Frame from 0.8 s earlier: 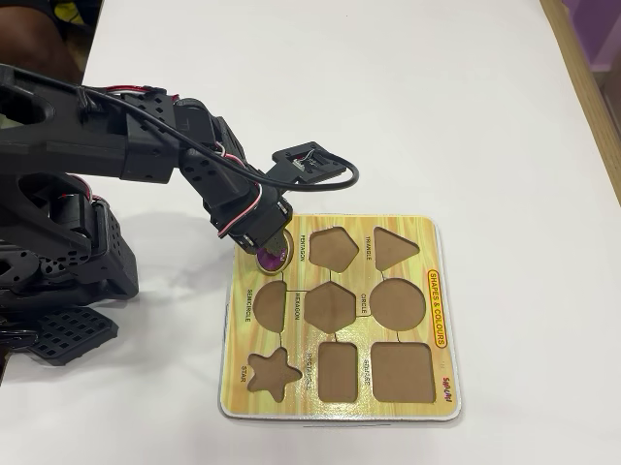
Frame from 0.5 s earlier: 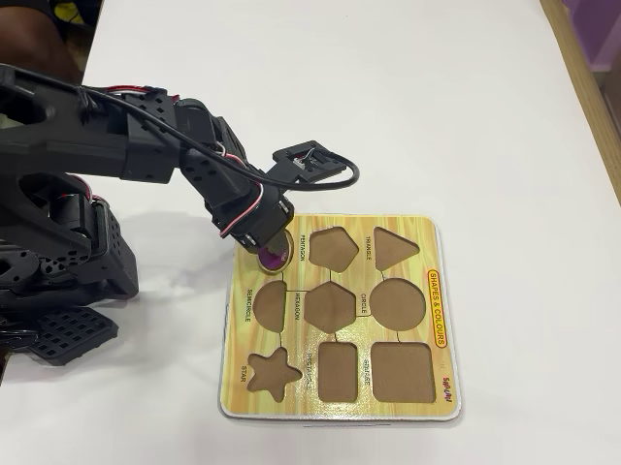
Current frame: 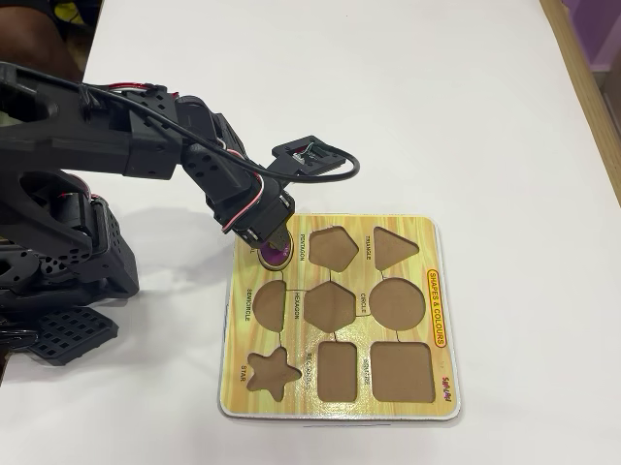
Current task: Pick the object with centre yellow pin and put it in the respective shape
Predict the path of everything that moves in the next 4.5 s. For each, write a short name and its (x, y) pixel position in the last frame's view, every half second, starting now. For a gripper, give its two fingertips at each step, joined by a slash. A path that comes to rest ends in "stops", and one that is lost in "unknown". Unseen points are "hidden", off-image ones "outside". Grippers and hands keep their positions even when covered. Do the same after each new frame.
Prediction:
black robot gripper: (281, 250)/(272, 242) (281, 250)/(272, 242) (289, 252)/(272, 240) (307, 240)/(284, 226) (330, 205)/(305, 192) (333, 176)/(310, 161) (316, 175)/(299, 157) (306, 218)/(301, 187) (279, 262)/(281, 224) (249, 300)/(254, 259)

